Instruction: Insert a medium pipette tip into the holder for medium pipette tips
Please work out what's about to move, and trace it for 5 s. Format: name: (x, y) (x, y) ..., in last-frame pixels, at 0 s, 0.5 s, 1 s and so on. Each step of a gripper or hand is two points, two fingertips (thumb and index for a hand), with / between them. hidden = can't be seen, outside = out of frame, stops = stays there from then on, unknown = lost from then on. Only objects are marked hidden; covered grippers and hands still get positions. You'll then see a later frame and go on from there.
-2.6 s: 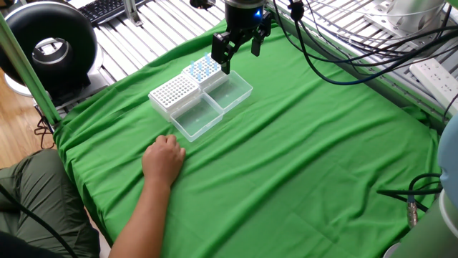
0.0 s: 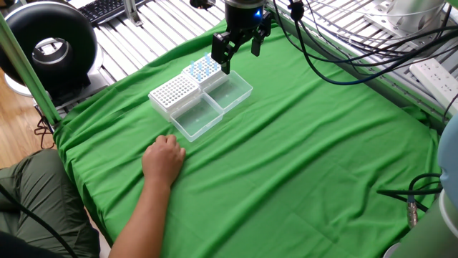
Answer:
gripper: (226, 71)/(253, 56) (226, 71)/(253, 56) (226, 71)/(253, 56) (239, 67)/(240, 67) (239, 66)/(239, 66) (242, 65)/(243, 65) (244, 70)/(244, 69) (246, 75)/(246, 74) (245, 76)/(245, 75) (248, 81)/(251, 78) (249, 77)/(255, 69)

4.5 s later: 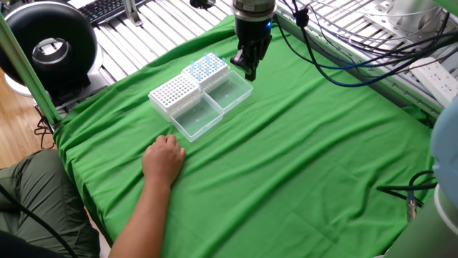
gripper: (248, 80)/(251, 77) (249, 78)/(255, 71) (248, 67)/(253, 59) (249, 65)/(255, 56) (245, 62)/(251, 55) (233, 60)/(239, 53) (221, 59)/(228, 52) (218, 59)/(224, 53) (218, 61)/(224, 54) (219, 63)/(225, 57) (221, 66)/(226, 61)

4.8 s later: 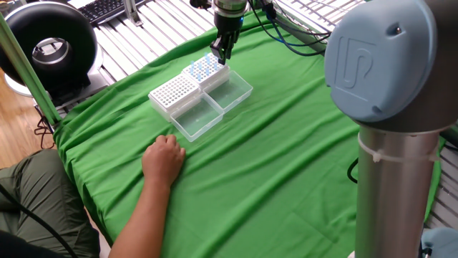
blue pipette tip: (224, 64) (224, 64) (224, 65) (224, 65) (223, 66) (223, 66) (224, 65) (224, 64) (224, 60) (224, 55) (222, 49)
human hand: (149, 148)/(160, 137) (149, 148)/(160, 137) (149, 148)/(160, 137) (149, 148)/(160, 137) (149, 148)/(160, 137) (149, 148)/(160, 137) (150, 138)/(160, 126) (186, 114)/(199, 101) (196, 105)/(207, 94) (75, 91)/(77, 79) (57, 103)/(55, 92)
gripper: (220, 65)/(226, 59) (222, 67)/(226, 63) (224, 66)/(225, 65) (223, 66)/(226, 64) (220, 66)/(224, 62) (220, 65)/(222, 62) (222, 63)/(222, 62) (222, 61)/(222, 60) (222, 56)/(222, 56) (222, 48)/(222, 48) (221, 42)/(221, 42)

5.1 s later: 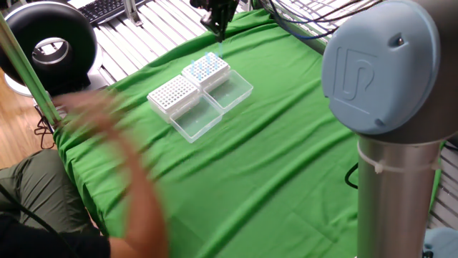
white pipette tip box with clear open lid: (185, 108) (203, 97) (209, 93) (208, 91) (207, 91) (201, 93) (199, 93) (203, 90) stops
white pipette tip box with several blue tips and clear open lid: (218, 82) (236, 78) (244, 76) stops
blue pipette tip: (221, 48) (213, 54) (209, 56) (205, 57) (197, 61) (191, 64) (186, 68) (182, 71) stops
blue pipette tip: (200, 77) (220, 72) (228, 69) stops
human hand: (60, 108)/(57, 97) (180, 98)/(187, 90) (223, 97)/(233, 92) (210, 104)/(220, 105) (206, 108)/(215, 108) (191, 112)/(205, 111) (188, 113)/(203, 112) (193, 110)/(206, 109) stops
gripper: (219, 41)/(219, 41) (207, 48)/(207, 48) (210, 48)/(210, 48) (205, 49)/(205, 49) (195, 54)/(195, 53) (189, 57)/(189, 57) (183, 62)/(183, 61) (180, 64)/(180, 64) (180, 66)/(180, 66) stops

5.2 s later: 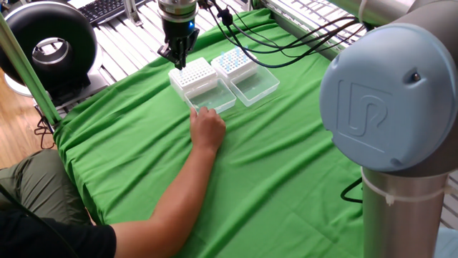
white pipette tip box with clear open lid: (202, 88) (202, 88) (202, 88) (194, 93) (180, 103) stops
blue pipette tip: (182, 75) (182, 75) (182, 78) (177, 88) (164, 102) stops
human hand: (192, 108)/(203, 108) (192, 108)/(203, 108) (192, 108)/(203, 108) (193, 109)/(203, 109) (195, 110)/(203, 113) (204, 107)/(212, 109) (237, 99)/(246, 93) (239, 100)/(247, 96) (239, 100)/(247, 96) (232, 103)/(241, 98) (203, 119)/(214, 114)
gripper: (179, 68)/(180, 68) (180, 69)/(180, 69) (178, 75)/(184, 70) (182, 77)/(187, 72) (192, 75)/(197, 69) (211, 73)/(216, 66) (225, 73)/(229, 66) (228, 73)/(232, 65) (225, 73)/(230, 65) (224, 72)/(228, 66) (223, 71)/(225, 68)

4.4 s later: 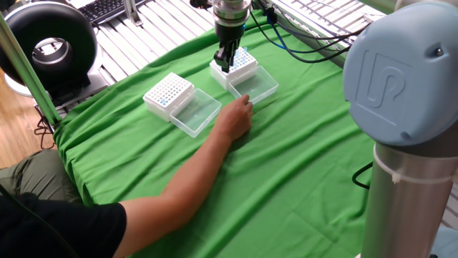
white pipette tip box with clear open lid: (182, 105) (183, 105) (188, 103) (207, 97) stops
blue pipette tip: (165, 102) (165, 102) (170, 100) (188, 92) stops
blue pipette tip: (228, 70) (228, 70) (228, 70) (228, 70) (228, 67) (227, 61) (220, 58) (205, 63) (196, 68) (192, 73) (191, 77)
human hand: (238, 100)/(247, 95) (209, 116)/(219, 111) (189, 128)/(199, 123) (202, 125)/(209, 120) stops
gripper: (224, 72)/(229, 66) (223, 72)/(227, 67) (224, 70)/(225, 68) (225, 68)/(226, 67) (227, 64)/(227, 63) (226, 56)/(227, 56) (219, 50)/(219, 50) (203, 55)/(203, 55) (194, 61)/(194, 61) (189, 66)/(189, 66) (189, 70)/(189, 70)

